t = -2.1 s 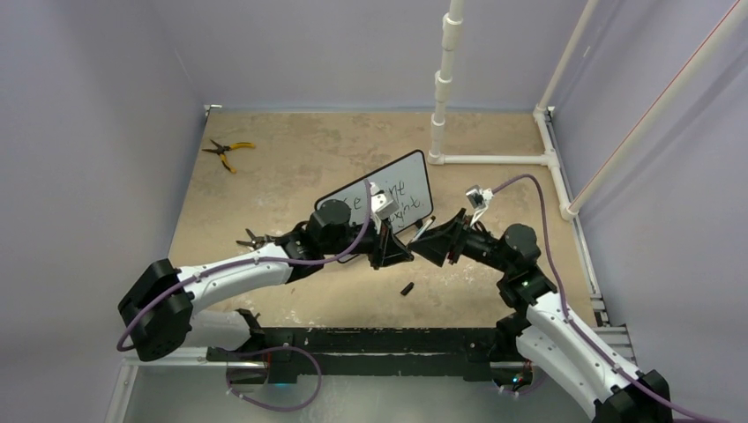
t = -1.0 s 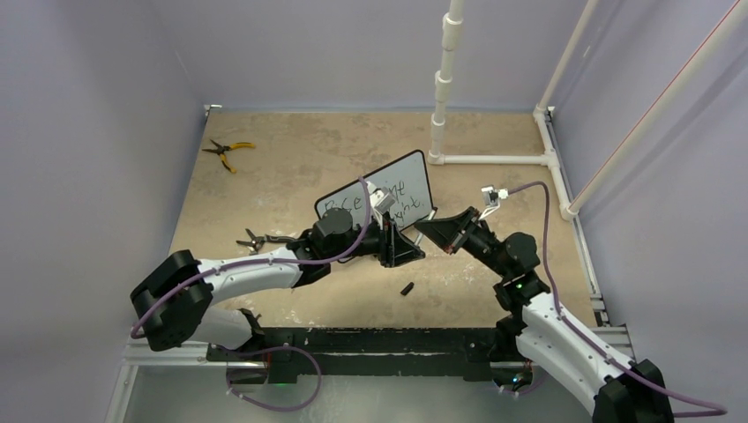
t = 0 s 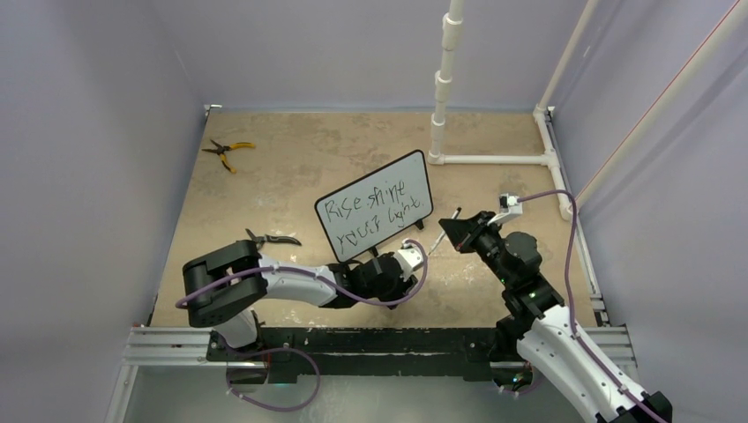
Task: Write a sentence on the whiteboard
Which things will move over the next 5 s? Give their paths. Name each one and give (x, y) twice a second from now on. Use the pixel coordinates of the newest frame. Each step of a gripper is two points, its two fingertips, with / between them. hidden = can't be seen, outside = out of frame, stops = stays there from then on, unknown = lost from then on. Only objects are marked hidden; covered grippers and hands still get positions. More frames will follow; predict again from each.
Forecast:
white marker pen: (444, 231) (446, 230) (442, 244) (437, 248) (436, 248) (437, 245) (434, 247) stops
robot's left gripper: (397, 281)/(407, 294) (409, 289)/(411, 292) (399, 285)/(401, 286) (409, 278)/(411, 279) (412, 280)/(413, 282) (412, 281)/(413, 282) (411, 280)/(413, 281) (411, 280)/(413, 281) (411, 274)/(412, 275) (415, 263)/(416, 265) (406, 257)/(420, 272)
robot's right gripper: (443, 219)/(444, 219) (444, 218)/(445, 218) (440, 235)/(440, 235) (435, 238)/(436, 238) (435, 237)/(435, 237) (435, 234)/(436, 234) (433, 236)/(433, 237) (429, 238)/(430, 238) stops

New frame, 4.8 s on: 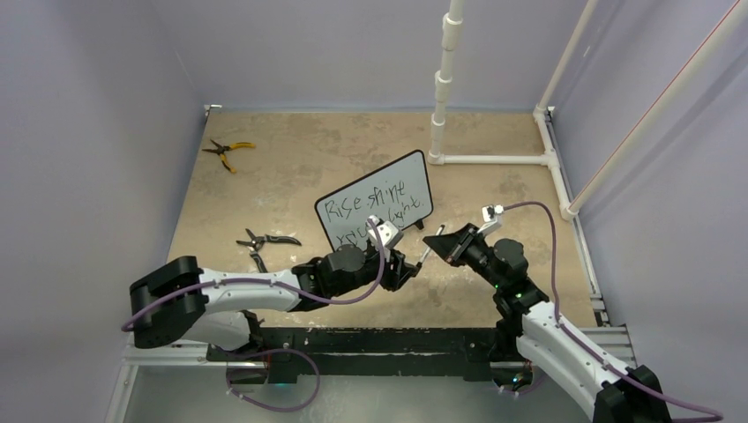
white marker pen: (431, 247) (429, 248) (429, 247) (426, 253) (421, 260) (420, 261) (420, 260) (418, 258) (424, 258) (435, 251) (434, 248)
black marker cap: (417, 269) (416, 270) (417, 269) (413, 274) (408, 281) (407, 282) (407, 281) (406, 279) (412, 279) (421, 268) (422, 264)
robot's left gripper: (407, 256)/(418, 267) (409, 263)/(424, 280) (418, 277)/(420, 279) (417, 280)/(418, 282) (410, 287)/(411, 289) (409, 288)/(410, 290) (410, 285)/(411, 287) (409, 286)/(410, 287) (409, 270)/(411, 273) (405, 198)/(418, 215) (318, 136)/(346, 144)
robot's right gripper: (425, 238)/(426, 238) (424, 240)/(424, 241) (422, 241)/(422, 241) (417, 249)/(418, 248) (413, 259)/(414, 258) (412, 261)/(413, 260) (412, 259)/(412, 259) (409, 259)/(409, 259) (413, 243)/(413, 243) (435, 238)/(441, 241) (459, 196)/(487, 211)

